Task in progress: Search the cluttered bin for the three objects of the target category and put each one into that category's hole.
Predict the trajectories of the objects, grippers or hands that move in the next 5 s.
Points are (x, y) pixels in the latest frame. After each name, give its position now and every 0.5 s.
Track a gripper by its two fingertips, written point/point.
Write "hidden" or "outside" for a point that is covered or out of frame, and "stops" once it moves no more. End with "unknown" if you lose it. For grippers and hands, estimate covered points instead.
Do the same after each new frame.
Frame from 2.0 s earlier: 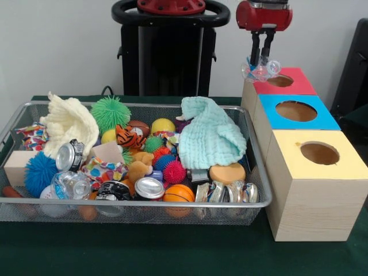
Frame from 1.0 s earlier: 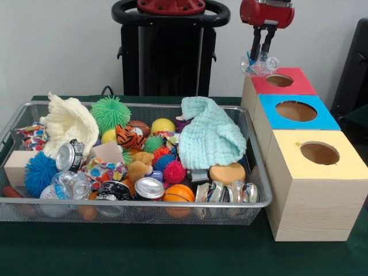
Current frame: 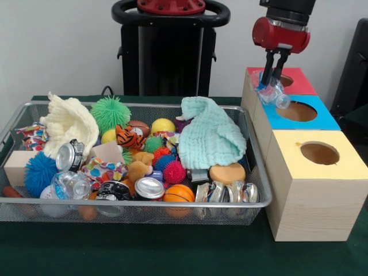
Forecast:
crushed clear plastic bottle: (270, 90) (288, 99) (304, 106) (311, 111) (306, 113) (293, 112) (286, 107) (291, 105) (297, 106) (298, 108) (299, 111)
gripper: (268, 85)/(267, 85) (286, 93)/(285, 93) (308, 103)/(307, 103) (312, 105)/(311, 105) (308, 108)/(307, 107) (290, 106)/(289, 105) (283, 100)/(283, 100) (291, 100)/(291, 99) (297, 101)/(296, 101) (297, 102)/(296, 102) (297, 107)/(297, 107)

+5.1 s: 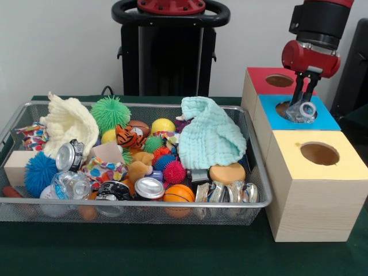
crushed clear plastic bottle: (300, 112) (298, 114) (297, 120) (297, 120) (297, 120) hidden hidden hidden hidden hidden hidden
gripper: (297, 109)/(296, 108) (283, 126)/(282, 126) (283, 126)/(283, 126) (283, 126)/(283, 126) (283, 126)/(283, 126) (288, 130)/(274, 127) (288, 130)/(274, 127) (294, 118)/(278, 115) (301, 89)/(284, 87) (285, 72)/(267, 69) (239, 75)/(220, 71)

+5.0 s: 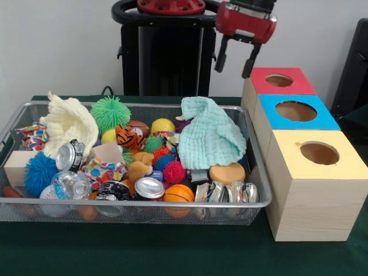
gripper: (237, 76)/(217, 71) (222, 78)/(203, 74) (216, 86)/(198, 81) (213, 90)/(195, 86) (215, 91)/(197, 86) (216, 91)/(197, 87) (209, 90)/(190, 86) (193, 81)/(172, 76) (146, 97)/(124, 92) (125, 120)/(104, 116) (137, 135)/(115, 131)

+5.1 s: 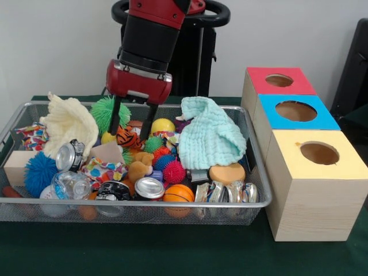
gripper: (136, 138)/(114, 134) (106, 148)/(80, 144) (74, 160)/(47, 156) (89, 176)/(63, 173) (87, 178)/(62, 176) (76, 184)/(51, 182) (84, 195)/(59, 193) (88, 199)/(64, 198) (88, 199)/(64, 198) (91, 198)/(68, 198) (118, 199)/(96, 200)

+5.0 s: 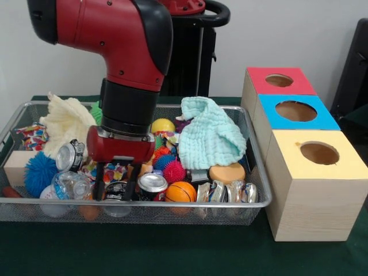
crushed clear plastic bottle: (71, 187) (71, 187) (71, 187) (71, 187) (72, 187) (72, 187) (71, 187) (69, 187) (69, 187) (73, 189) (79, 191)
gripper: (118, 199)/(96, 200) (137, 198)/(116, 200) (128, 185)/(107, 186) (106, 171)/(84, 171) (98, 169)/(76, 169) (105, 174)/(84, 174) (91, 173)/(69, 172) (46, 165)/(22, 163) (37, 165)/(12, 162) (63, 174)/(39, 172) (62, 181)/(37, 180)

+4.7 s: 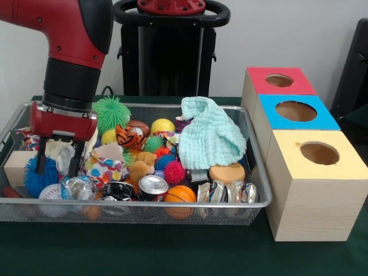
gripper: (65, 177)/(41, 175) (59, 187)/(35, 186) (65, 185)/(40, 184) (82, 160)/(58, 159) (91, 162)/(67, 162) (124, 182)/(103, 184) (121, 184)/(100, 186) (68, 165)/(43, 164) (53, 159)/(27, 157) (58, 162)/(33, 160) (67, 174)/(42, 173)

